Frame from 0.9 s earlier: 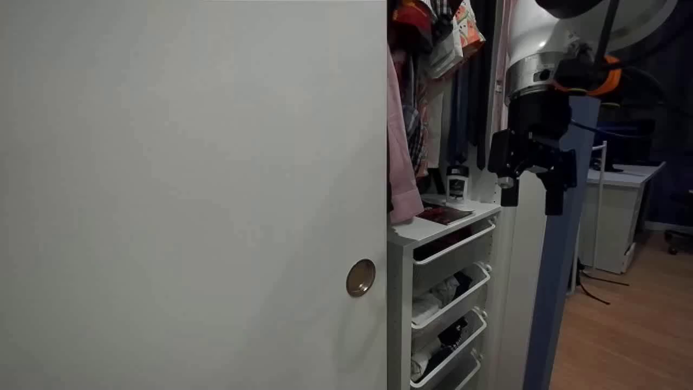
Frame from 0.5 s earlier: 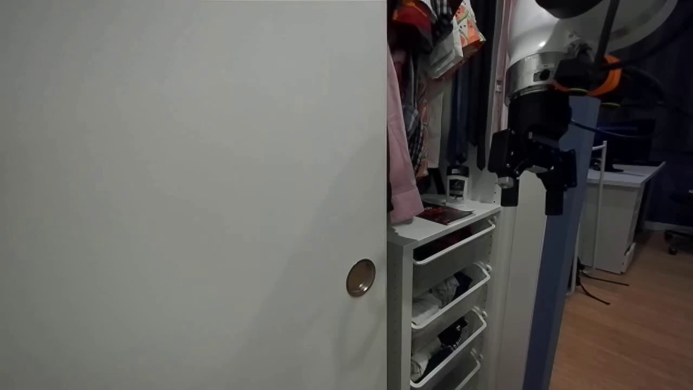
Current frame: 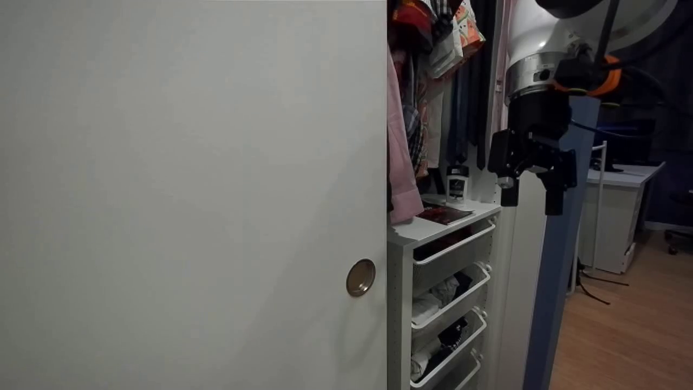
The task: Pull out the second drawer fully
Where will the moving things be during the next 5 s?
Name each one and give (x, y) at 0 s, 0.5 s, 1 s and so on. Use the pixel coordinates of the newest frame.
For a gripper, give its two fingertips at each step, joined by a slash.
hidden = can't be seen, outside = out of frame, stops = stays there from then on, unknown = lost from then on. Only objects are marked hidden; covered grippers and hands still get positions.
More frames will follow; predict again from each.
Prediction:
gripper: (553, 214)/(511, 207) (534, 223)/(490, 212) (526, 247)/(483, 234) (518, 266)/(479, 251) (514, 279)/(481, 260) (509, 285)/(479, 266) (509, 286)/(478, 267) (509, 307)/(479, 288) (500, 312)/(473, 292) (487, 316)/(464, 295) (484, 321)/(462, 300)

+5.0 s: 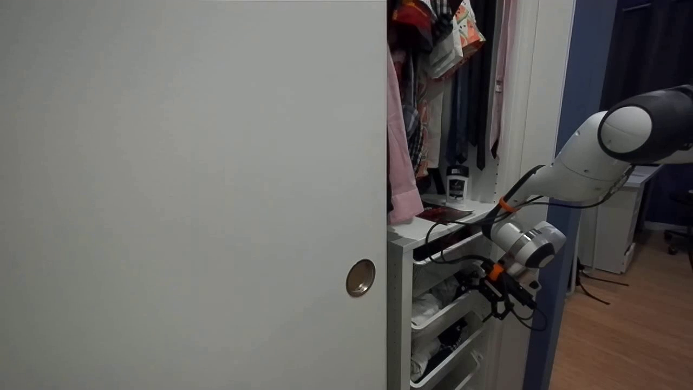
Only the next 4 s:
white mesh drawer with clothes: (413, 300) (425, 307) (438, 314) (457, 324) (481, 334) (504, 343) stops
gripper: (484, 321)/(462, 300) (491, 323)/(467, 303) (528, 336)/(496, 320) (561, 342)/(524, 330) (591, 349)/(550, 342) (626, 358)/(581, 357) (592, 332)/(552, 328) (574, 290)/(540, 288) (577, 261)/(551, 261)

